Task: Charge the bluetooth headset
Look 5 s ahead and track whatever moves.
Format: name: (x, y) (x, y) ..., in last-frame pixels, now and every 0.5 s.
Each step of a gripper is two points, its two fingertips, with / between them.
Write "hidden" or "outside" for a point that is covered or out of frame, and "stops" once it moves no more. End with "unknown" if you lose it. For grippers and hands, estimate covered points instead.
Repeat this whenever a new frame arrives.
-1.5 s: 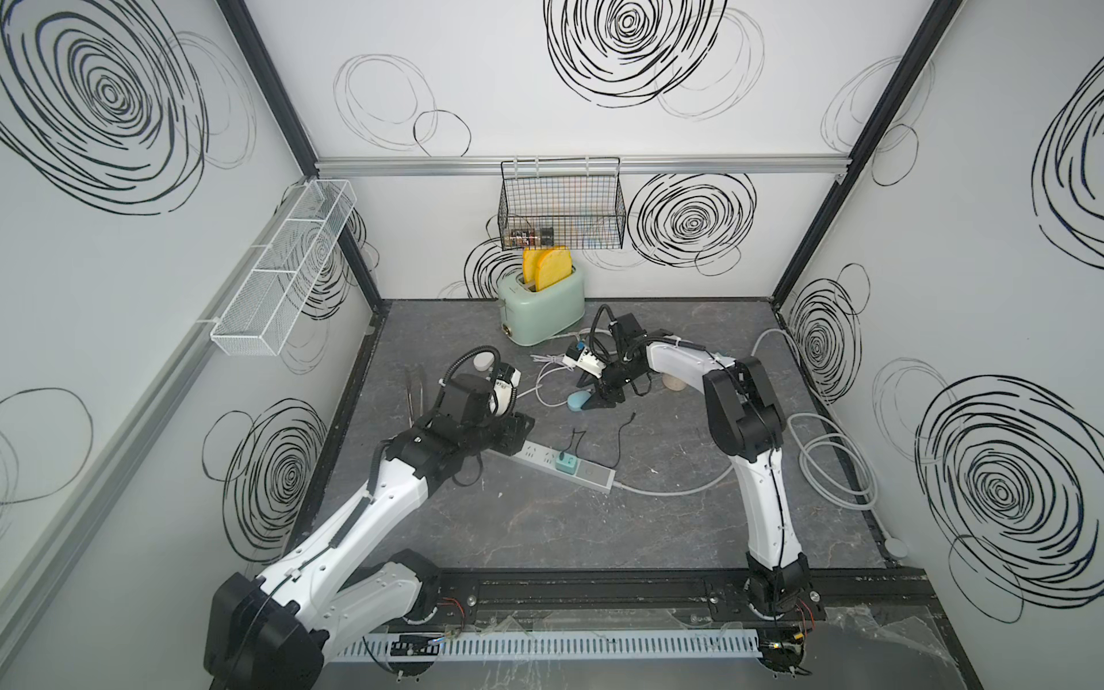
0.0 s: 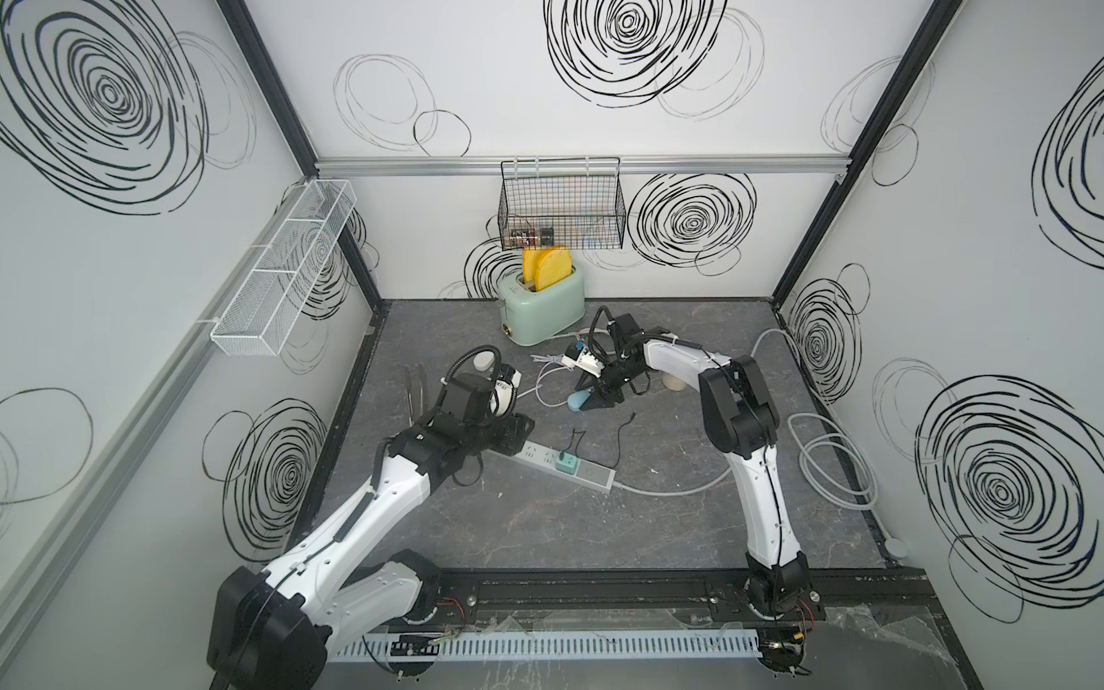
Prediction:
light blue earbud case: (580, 398) (580, 398) (580, 398) (589, 387) (606, 368) (619, 372) (626, 379) stops
left gripper: (533, 419)/(523, 442) (533, 419)/(523, 442) (533, 419)/(523, 442) (547, 408)/(537, 431) (570, 389)/(561, 412) (574, 387)/(567, 407) (575, 394)/(568, 411) (577, 407)/(569, 423) (577, 421)/(567, 435) (576, 430)/(564, 442) (575, 433)/(564, 445)
right gripper: (578, 386)/(585, 409) (577, 387)/(584, 408) (576, 388)/(583, 407) (588, 377)/(591, 396) (608, 359)/(605, 376) (622, 363)/(616, 379) (630, 371)/(623, 386) stops

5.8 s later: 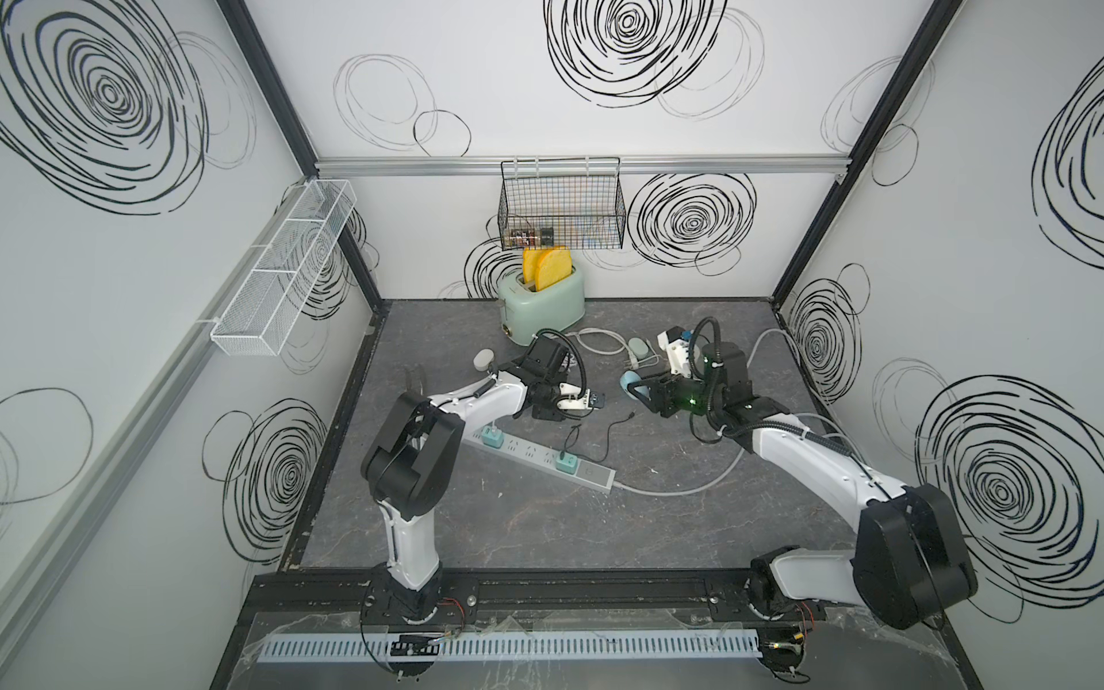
light blue earbud case: (631, 381) (625, 369) (615, 361) (600, 356) (605, 353) (631, 356) (638, 358) stops
left gripper: (568, 409)/(562, 417) (568, 387)/(563, 394) (565, 377)/(561, 382) (565, 383)/(559, 391) (574, 390)/(565, 402) (561, 403)/(554, 415) (557, 417)/(549, 428) (559, 432)/(550, 441) (564, 433)/(555, 443) (563, 426)/(556, 435) (556, 424)/(549, 433)
right gripper: (637, 373)/(628, 388) (631, 362)/(621, 376) (622, 354)/(611, 369) (609, 348)/(596, 366) (614, 345)/(601, 362) (639, 351)/(624, 365) (647, 353)/(632, 367) stops

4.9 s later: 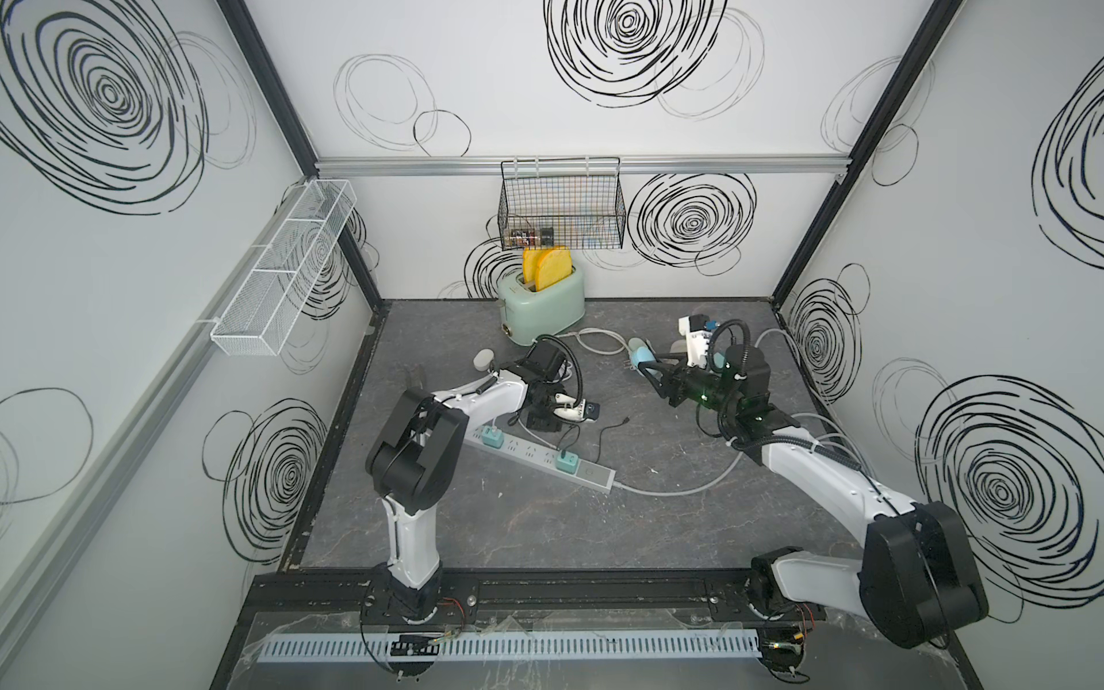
light blue earbud case: (643, 359) (643, 359) (646, 357) (648, 357) (651, 356) (652, 355) (653, 355) (649, 354) (642, 352) (604, 348) (588, 348)
left gripper: (559, 421)/(552, 430) (547, 438)/(538, 447) (554, 440)/(546, 448) (564, 430)/(557, 438) (575, 427)/(570, 435) (581, 431)/(576, 436) (582, 431)/(579, 436) (573, 402)/(570, 407) (555, 354)/(554, 359) (557, 369)/(555, 374) (565, 372)/(563, 376)
right gripper: (654, 354)/(638, 366) (654, 354)/(638, 366) (657, 354)/(640, 366) (658, 354)/(642, 365) (661, 353)/(644, 363) (662, 352)/(646, 362) (663, 352)/(647, 362) (660, 350)/(644, 362) (654, 347)/(638, 361) (613, 341)/(599, 357) (596, 340)/(582, 358)

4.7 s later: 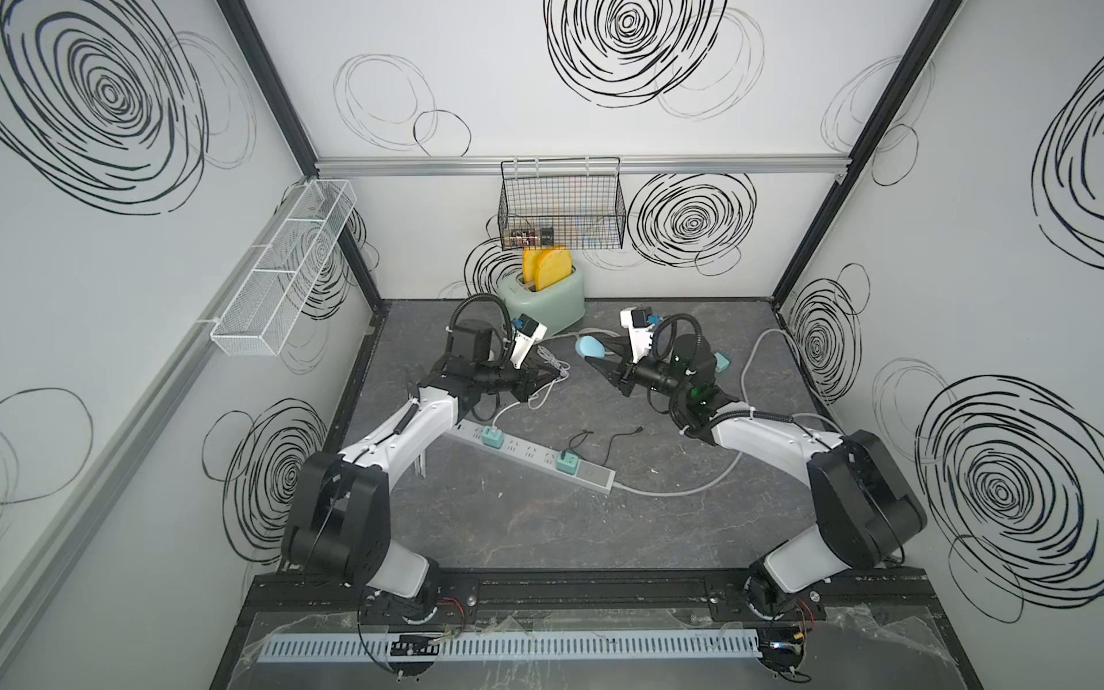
light blue earbud case: (592, 348) (585, 348) (581, 350) (578, 355) (578, 359) (576, 364) stops
right gripper: (600, 340)/(586, 357) (593, 340)/(580, 359) (590, 342)/(576, 361) (588, 348)/(574, 366) (586, 352)/(573, 369) (586, 355)/(573, 374) stops

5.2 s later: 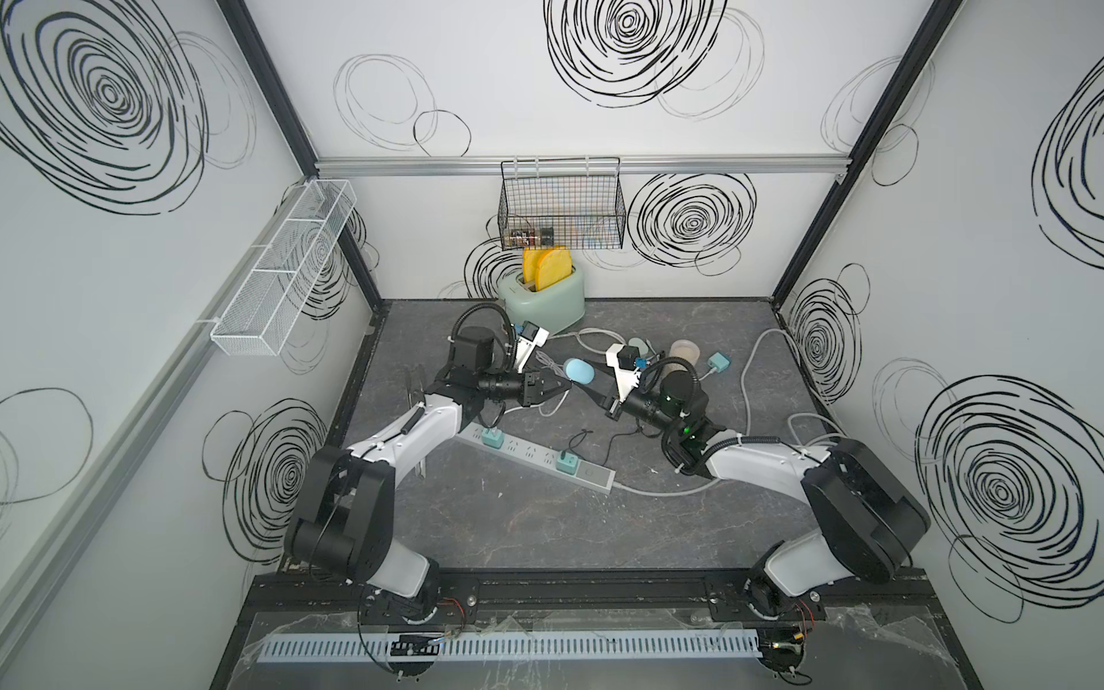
left gripper: (573, 383)/(571, 386) (573, 379)/(571, 383) (566, 359)/(562, 369) (543, 333)/(535, 354) (543, 347)/(533, 367) (542, 350)/(530, 371) (545, 354)/(533, 374) (551, 358)/(539, 377) (561, 363)/(549, 383) stops
right gripper: (588, 364)/(574, 381) (590, 361)/(576, 379) (585, 348)/(569, 364) (592, 355)/(576, 369) (597, 350)/(583, 359) (588, 355)/(574, 364) (590, 338)/(577, 348) (606, 316)/(598, 328) (660, 283)/(664, 300) (636, 292)/(643, 306) (630, 322)/(639, 333)

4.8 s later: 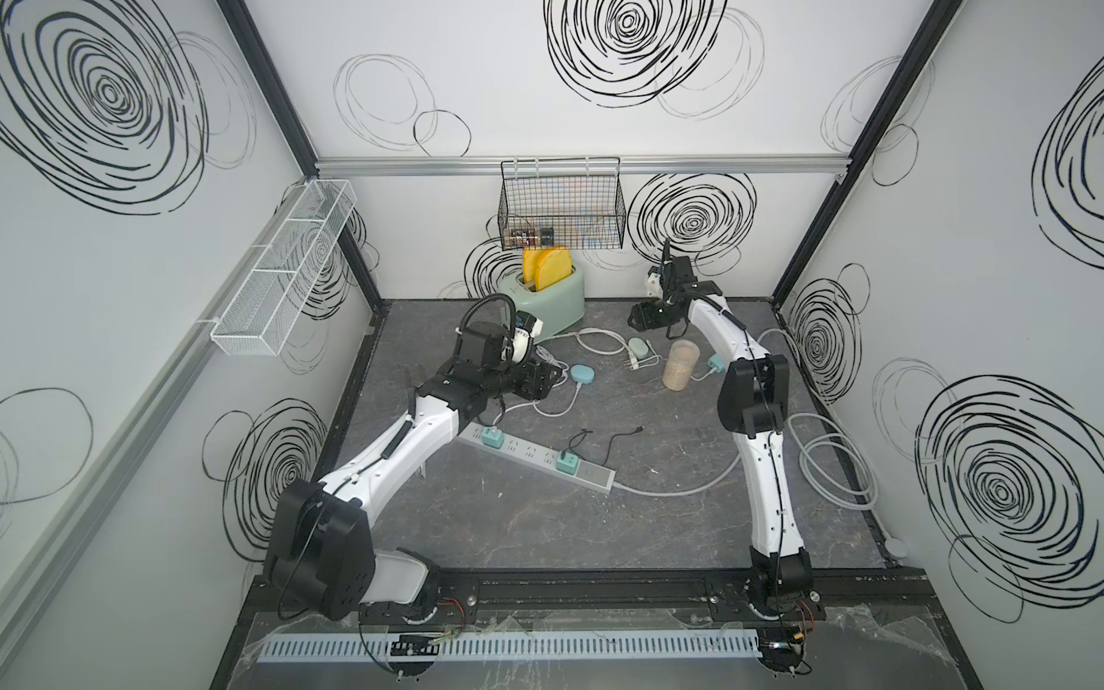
pale green earbud case: (638, 348) (638, 348) (638, 348) (638, 348) (638, 348) (637, 326) (641, 327) (656, 374) (659, 404) (655, 411) (659, 415)
left gripper: (562, 367)/(550, 386) (564, 373)/(552, 392) (565, 375)/(553, 394) (566, 377)/(553, 396) (566, 378)/(554, 397) (566, 377)/(554, 396) (573, 378)/(561, 397) (584, 382)/(570, 401) stops
right gripper: (630, 314)/(635, 328) (631, 333)/(645, 340) (631, 338)/(646, 344) (630, 343)/(647, 348) (631, 345)/(647, 350) (630, 322)/(645, 329) (642, 322)/(641, 333) (662, 367)/(651, 381) (666, 397)/(655, 411) (663, 404)/(655, 420) (661, 404)/(667, 422)

